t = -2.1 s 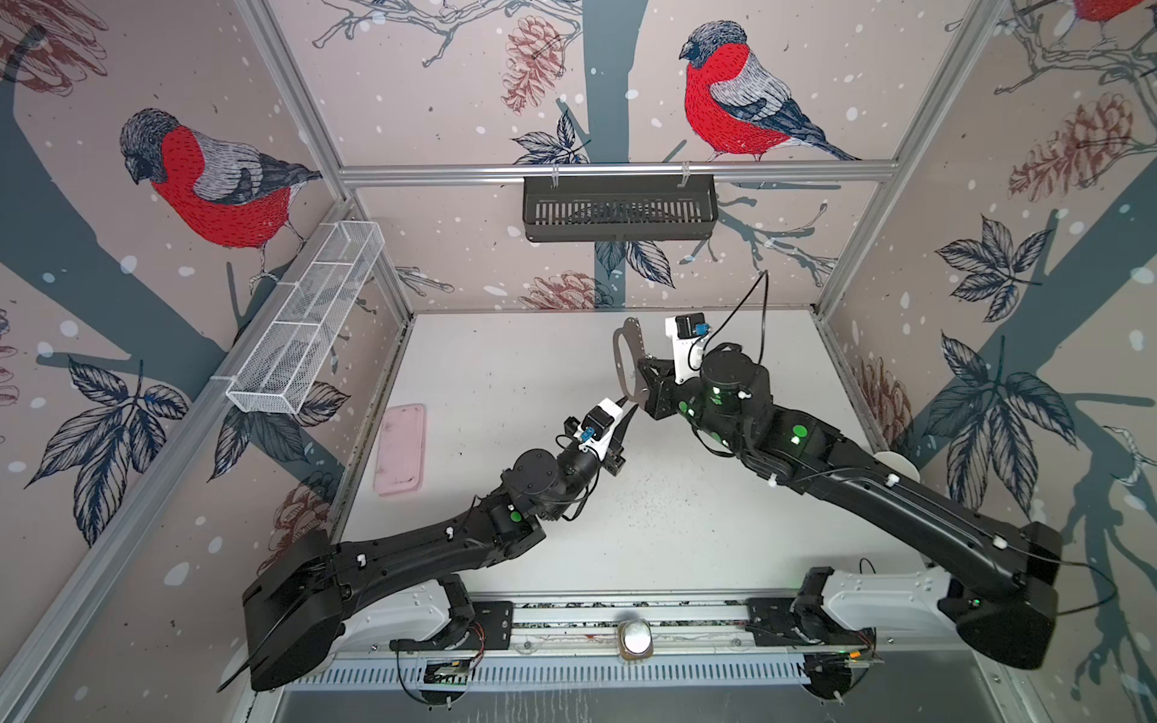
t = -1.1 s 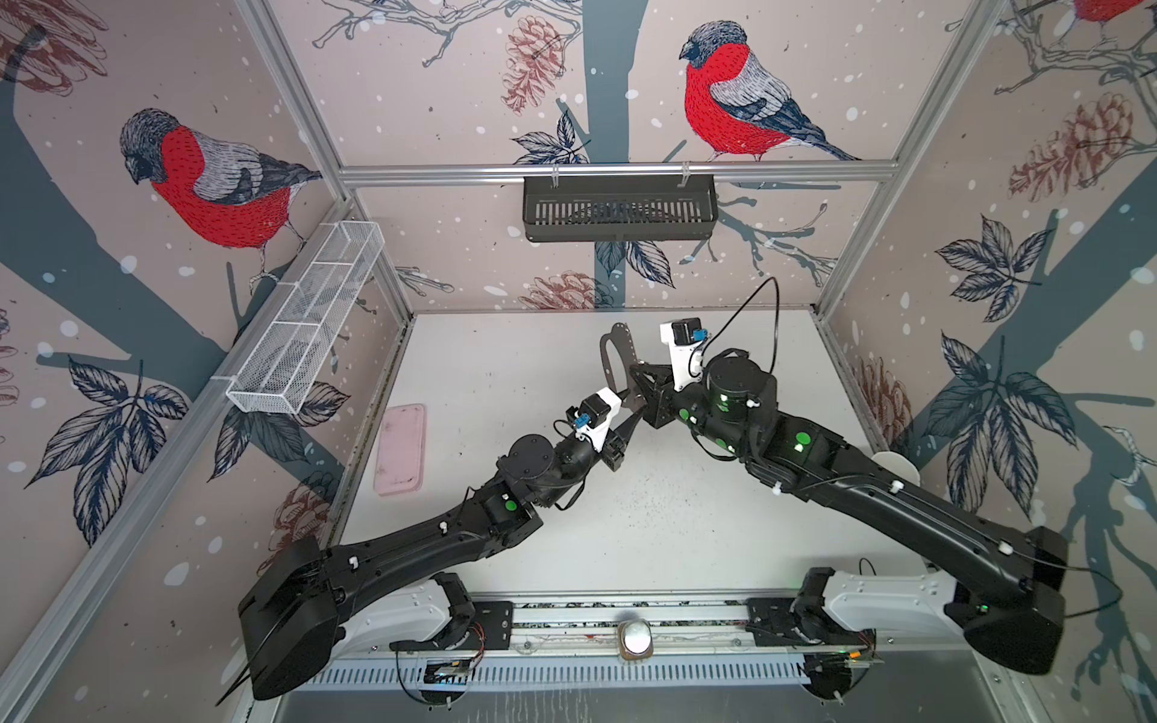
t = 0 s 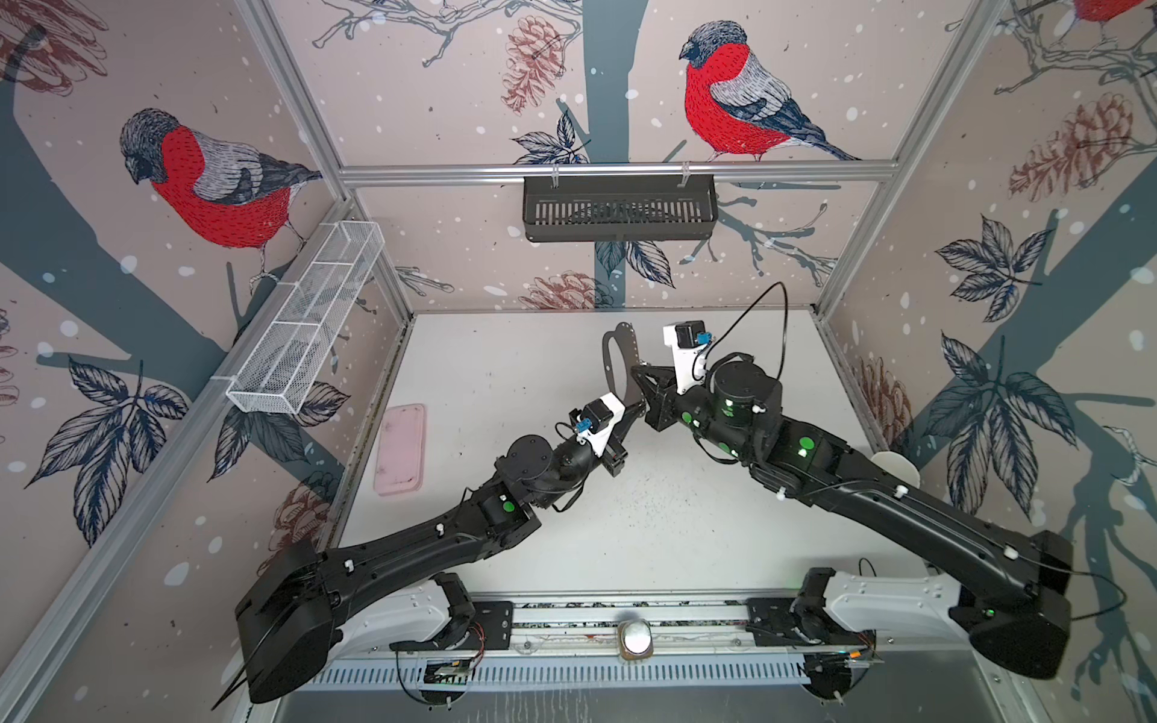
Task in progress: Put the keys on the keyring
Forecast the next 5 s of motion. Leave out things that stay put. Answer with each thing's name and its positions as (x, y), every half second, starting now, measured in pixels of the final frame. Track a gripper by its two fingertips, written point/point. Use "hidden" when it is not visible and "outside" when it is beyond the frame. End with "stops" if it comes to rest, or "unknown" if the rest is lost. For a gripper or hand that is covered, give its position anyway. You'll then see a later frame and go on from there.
flat metal keyring plate: (620, 361) (619, 361) (613, 364) (618, 390) (649, 434) (654, 428) (651, 431) (651, 433) (659, 449) stops
robot's right gripper: (635, 370)/(635, 369) (635, 369)/(635, 369) (627, 369)/(628, 369) (619, 376)/(619, 375) (644, 377)/(654, 372) (667, 385)/(672, 381) (653, 417)/(656, 413) (655, 421)/(659, 414) (661, 417)/(665, 410) (661, 423)/(668, 409) (654, 434)/(662, 419)

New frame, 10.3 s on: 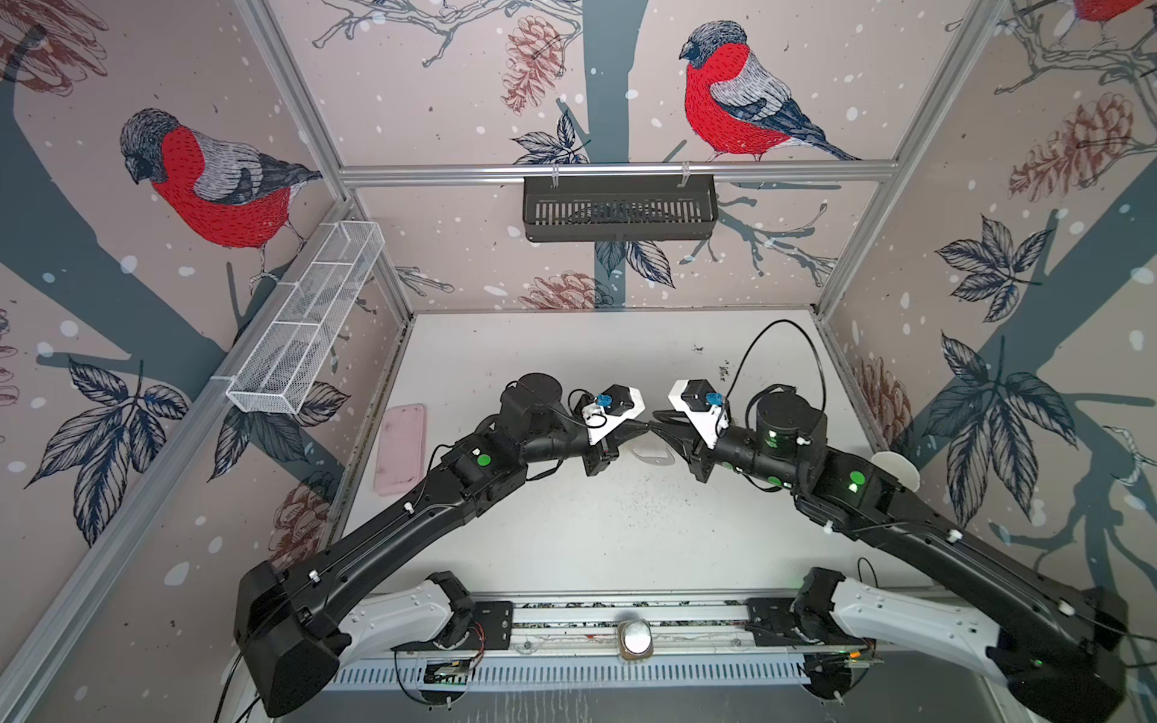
flat metal keyring plate: (651, 446) (645, 460) (641, 466) (639, 469) (638, 471) (640, 467) (646, 460) (649, 451) (648, 451) (648, 455) (650, 445)
robot's right gripper: (650, 424)/(655, 416) (648, 430)/(652, 422) (647, 432)/(651, 424) (642, 438)/(645, 431) (640, 441)/(641, 436) (642, 439)/(642, 439) (651, 428)/(651, 428) (657, 419)/(657, 419) stops

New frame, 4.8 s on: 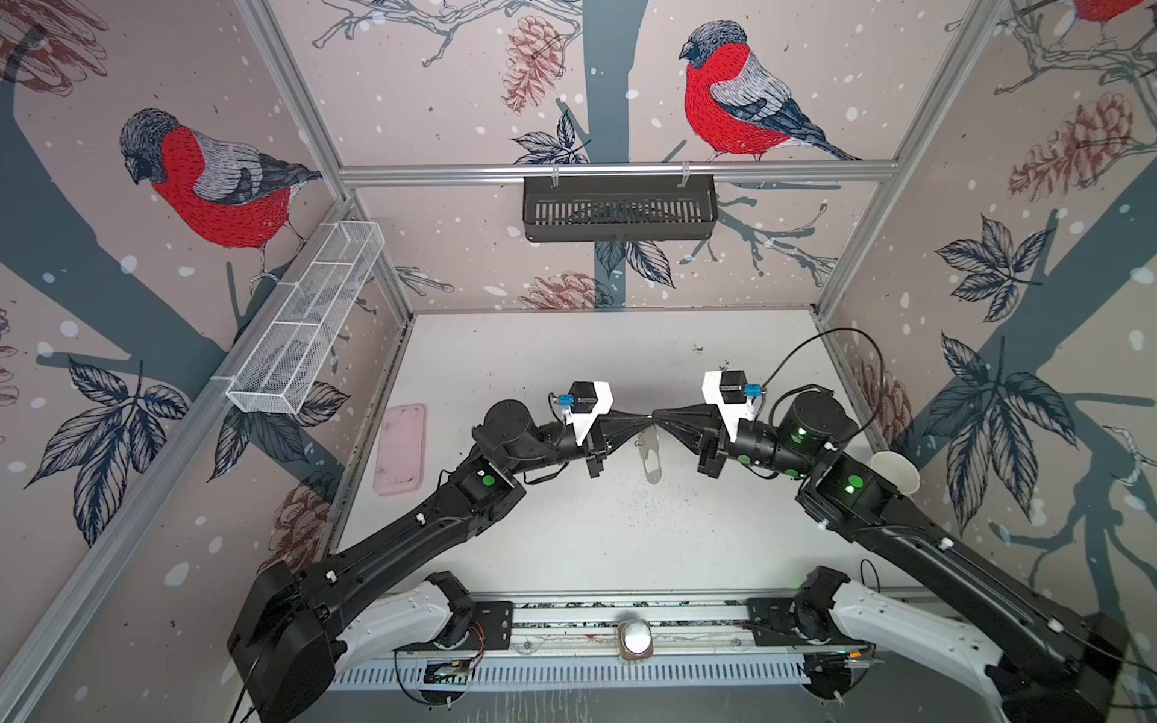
flat metal keyring plate: (649, 454) (651, 432) (644, 424) (645, 434) (649, 450) stops
robot's left gripper: (652, 421)/(652, 422) (656, 403)/(656, 404) (651, 390)/(652, 391) (641, 411)/(641, 411) (649, 428)/(649, 428) (650, 430)/(650, 430) (648, 431)/(648, 432) (653, 431)/(653, 431) (655, 429)/(655, 430) (656, 430)/(656, 431) (636, 403)/(639, 415)
robot's right gripper: (654, 420)/(654, 420) (663, 414)/(668, 403) (672, 410)/(679, 399) (670, 412)/(676, 403) (658, 425)/(661, 417) (655, 430)/(657, 423) (652, 434)/(653, 428) (656, 439)/(658, 432) stops

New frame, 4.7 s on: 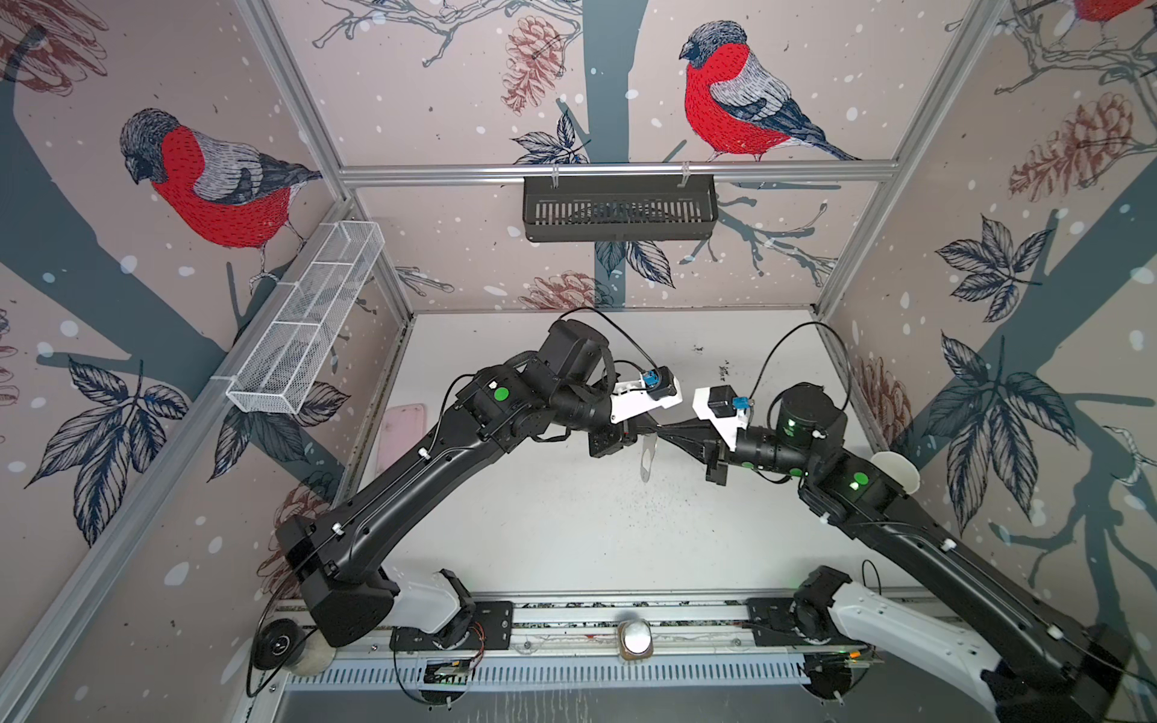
robot's left gripper: (656, 426)/(656, 429) (627, 406)/(631, 416) (645, 409)/(647, 417) (651, 412)/(653, 421) (654, 410)/(656, 419) (644, 407)/(647, 419) (647, 407)/(650, 417) (650, 414)/(651, 416) (638, 408)/(638, 409) (623, 420)/(623, 420) (626, 426)/(627, 426)
robot's right gripper: (660, 434)/(660, 434) (661, 432)/(661, 431) (663, 422)/(663, 421) (659, 418)/(659, 418) (656, 419)/(656, 419) (655, 426)/(655, 426) (653, 428)/(653, 428) (653, 426)/(653, 425) (656, 430)/(659, 412) (666, 424)/(674, 410) (664, 426)/(672, 414)

